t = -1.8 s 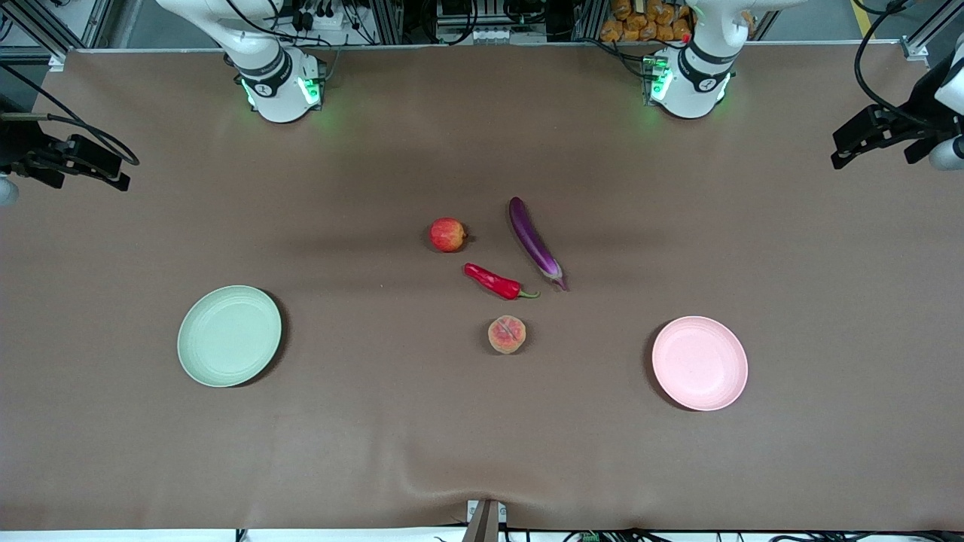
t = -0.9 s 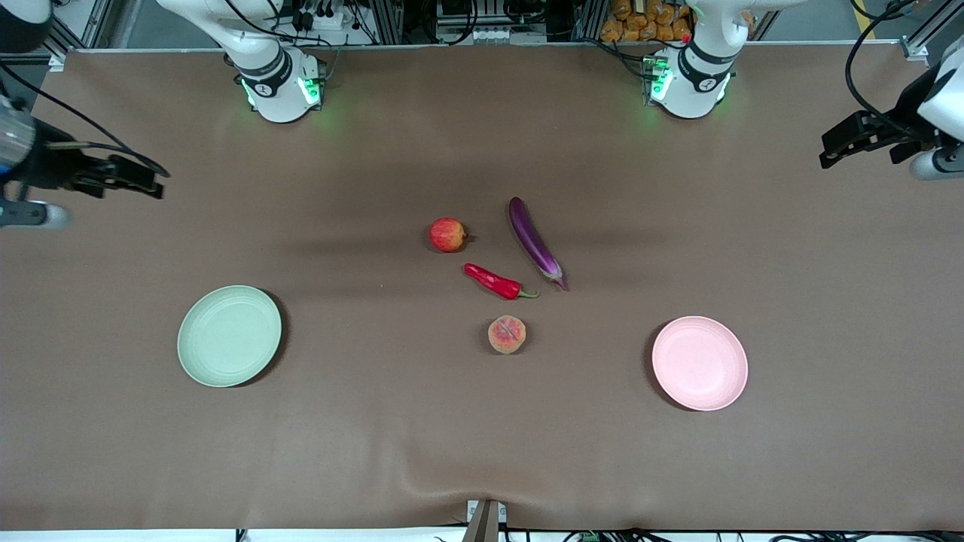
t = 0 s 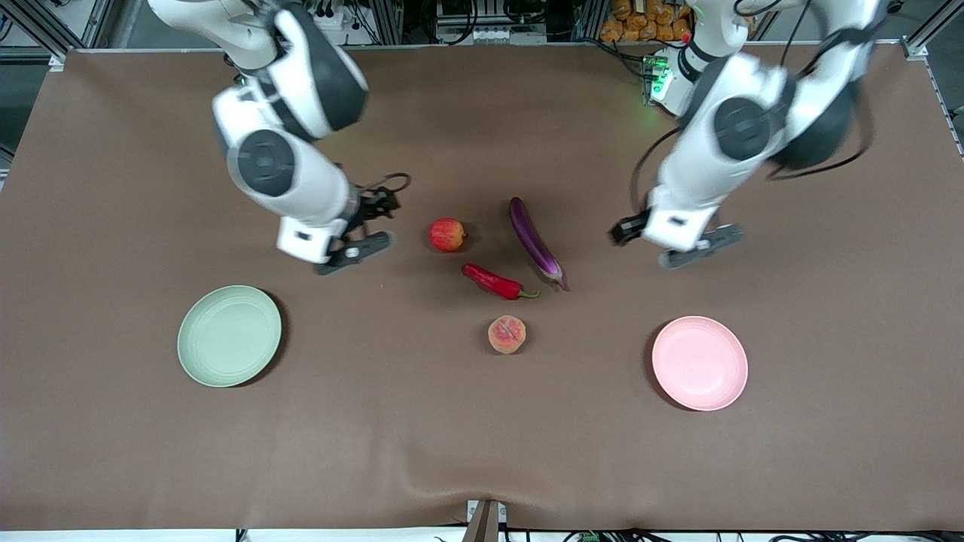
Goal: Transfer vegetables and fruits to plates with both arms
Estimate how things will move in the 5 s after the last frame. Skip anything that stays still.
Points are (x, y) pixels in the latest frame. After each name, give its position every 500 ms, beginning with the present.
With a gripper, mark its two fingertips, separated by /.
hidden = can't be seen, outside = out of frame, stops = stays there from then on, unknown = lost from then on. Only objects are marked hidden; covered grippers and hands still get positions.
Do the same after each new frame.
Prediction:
red pomegranate: (447, 235) (447, 235) (447, 235) (447, 235) (449, 235) (423, 249) (365, 281) (303, 313) (211, 343) (218, 341) (214, 352)
purple eggplant: (533, 242) (533, 242) (533, 242) (531, 249) (566, 271) (626, 307) (665, 341) (700, 373) (709, 376) stops
robot's left gripper: (617, 243)/(659, 225) (543, 264)/(574, 239) (520, 268)/(548, 244) (523, 267)/(543, 251) (561, 292)/(574, 283) (666, 340)/(681, 333) (715, 384)/(728, 376) (706, 401)/(716, 392) (715, 403)/(725, 395) (712, 407)/(739, 387) (649, 378)/(683, 354)
robot's right gripper: (345, 235)/(389, 214) (386, 241)/(423, 223) (399, 240)/(438, 232) (421, 233)/(458, 226) (430, 232)/(466, 226) (436, 234)/(466, 229) (408, 259)/(439, 255) (288, 310)/(321, 308) (187, 341)/(223, 334) (199, 344)/(238, 334) (194, 347)/(234, 333)

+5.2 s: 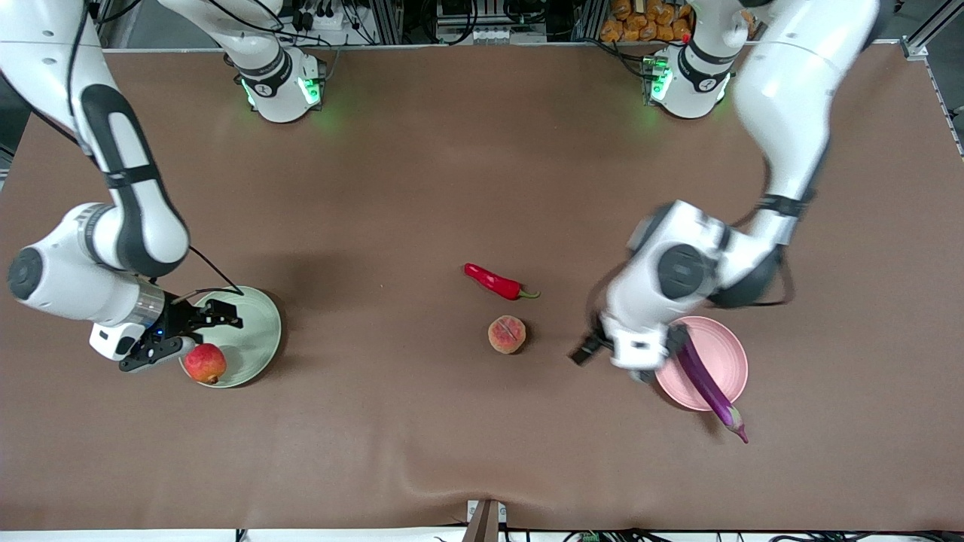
red chili pepper: (497, 282) (497, 282) (497, 282) (497, 282) (497, 282) (505, 283) (546, 291) (604, 303) (692, 322) (740, 345) (751, 369)
pinkish peach: (508, 334) (508, 334) (508, 334) (508, 334) (508, 334) (508, 334) (508, 334) (508, 334) (508, 334) (510, 333) (460, 348)
robot's left gripper: (581, 355)/(609, 324) (506, 311)/(518, 272) (489, 300)/(494, 263) (489, 300)/(493, 264) (489, 297)/(493, 261) (490, 286)/(493, 265) (508, 292)/(513, 280) (594, 304)/(601, 291) (682, 326)/(692, 315) (732, 348)/(742, 338) (752, 381)/(763, 373)
robot's right gripper: (202, 340)/(239, 325) (240, 316)/(271, 312) (328, 303)/(357, 322) (400, 337)/(409, 376) (454, 338)/(462, 377) (456, 341)/(463, 380) (463, 339)/(469, 378) (483, 324)/(491, 363) (500, 315)/(509, 353) (504, 320)/(511, 351) (484, 334)/(490, 367)

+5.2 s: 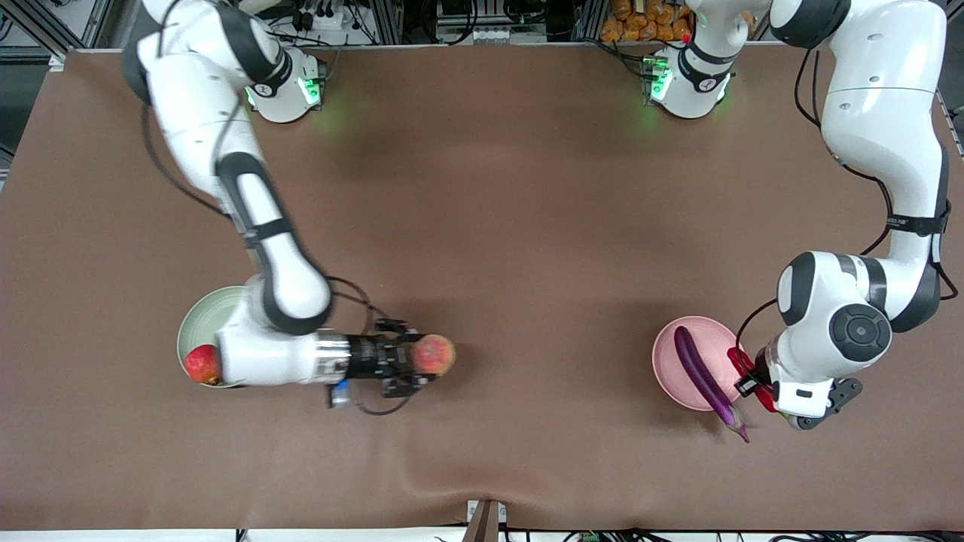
red chili pepper: (755, 381) (739, 373) (725, 366) stops
pinkish peach: (434, 355) (315, 338) (257, 333) (251, 340) stops
robot's left gripper: (743, 383)/(754, 375) (726, 374)/(736, 366) (708, 374)/(728, 358) (697, 352)/(734, 326) (736, 319)/(791, 307) (788, 265)/(851, 257) (800, 226)/(868, 220) (798, 199)/(862, 192) (798, 181)/(862, 174) (809, 178)/(874, 171) (808, 178)/(873, 171)
robot's right gripper: (422, 339)/(430, 374) (280, 325)/(294, 352) (247, 327)/(269, 340) (233, 332)/(259, 342) (186, 329)/(222, 329) (128, 297)/(173, 288) (121, 217)/(171, 216) (90, 161)/(148, 161) (77, 148)/(137, 148) (77, 148)/(137, 149) (76, 156)/(136, 157)

